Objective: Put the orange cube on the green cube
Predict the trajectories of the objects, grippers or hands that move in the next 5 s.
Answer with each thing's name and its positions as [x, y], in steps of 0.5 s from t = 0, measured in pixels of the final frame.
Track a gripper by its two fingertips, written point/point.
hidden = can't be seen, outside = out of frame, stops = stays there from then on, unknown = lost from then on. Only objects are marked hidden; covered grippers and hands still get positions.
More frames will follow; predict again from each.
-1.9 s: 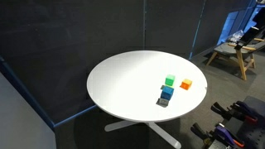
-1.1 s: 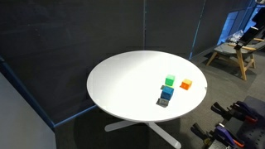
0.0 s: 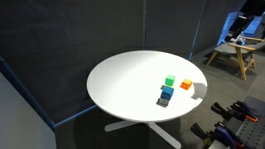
gripper: [233, 39]/[226, 41] [226, 35]/[220, 38] [218, 37]/[210, 40] [209, 43]/[200, 46] [203, 48]/[194, 51] [197, 57]/[189, 60] [193, 59]/[185, 63] [192, 59]/[185, 63] [192, 62]/[185, 66] [189, 66]/[183, 71] [188, 71]/[182, 76]

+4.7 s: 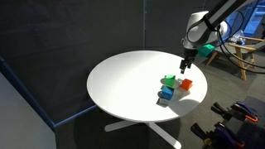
orange cube: [186, 84] [186, 84] [186, 84] [186, 84] [186, 84] [186, 84] [187, 84] [187, 82] [189, 76] [189, 70] [187, 68]
gripper: [189, 68]/[183, 73] [188, 72]/[182, 77] [189, 75]/[183, 80] [190, 77]/[184, 82] [189, 78]/[183, 83] [189, 80]/[184, 85] [188, 82]/[185, 85] [189, 80]/[186, 83] [190, 75]/[187, 77] [190, 69]/[187, 71] [188, 66]/[185, 69]

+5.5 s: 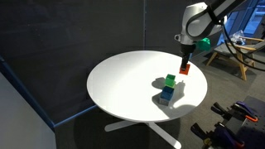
orange cube: [185, 69] [182, 70] [180, 71] [177, 71] [175, 72] [173, 73] stops
gripper: [185, 68]/[184, 71] [183, 69]/[182, 72] [181, 69]/[180, 73] [177, 69]/[177, 73] [175, 70]/[174, 73] [174, 70]/[172, 74] [173, 71]/[171, 74] [174, 68]/[170, 75] [177, 68]/[172, 74] [182, 64]/[176, 69] [189, 61]/[182, 66]

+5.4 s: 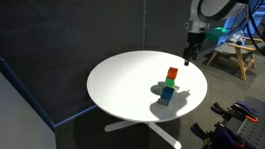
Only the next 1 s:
gripper: [194, 60]/[187, 65] [200, 56]/[193, 61] [205, 52]/[198, 58]

